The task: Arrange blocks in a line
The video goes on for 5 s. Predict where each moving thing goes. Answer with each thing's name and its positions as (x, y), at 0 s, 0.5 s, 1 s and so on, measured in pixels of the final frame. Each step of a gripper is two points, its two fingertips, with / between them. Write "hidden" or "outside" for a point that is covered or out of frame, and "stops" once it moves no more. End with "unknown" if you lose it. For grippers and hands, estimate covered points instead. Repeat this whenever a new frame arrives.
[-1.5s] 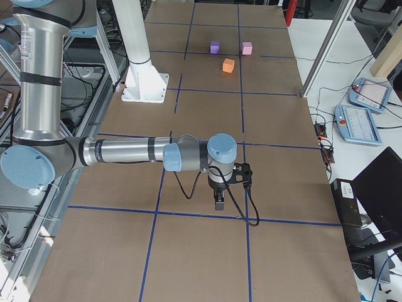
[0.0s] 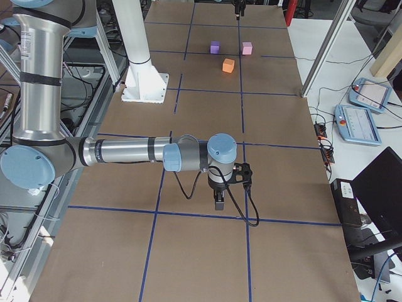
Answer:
orange block: (228, 65) (228, 65) (228, 65) (228, 65) (230, 63) (231, 60) (233, 52) (233, 47) stops
right gripper: (237, 20)/(242, 16) (239, 47)/(241, 43) (234, 59)/(236, 54) (229, 68)/(229, 63) (230, 66)/(230, 61) (231, 62)/(231, 58) (233, 54)/(233, 49) (234, 49)/(234, 44) (235, 43)/(235, 38) (237, 24)/(238, 20) outside

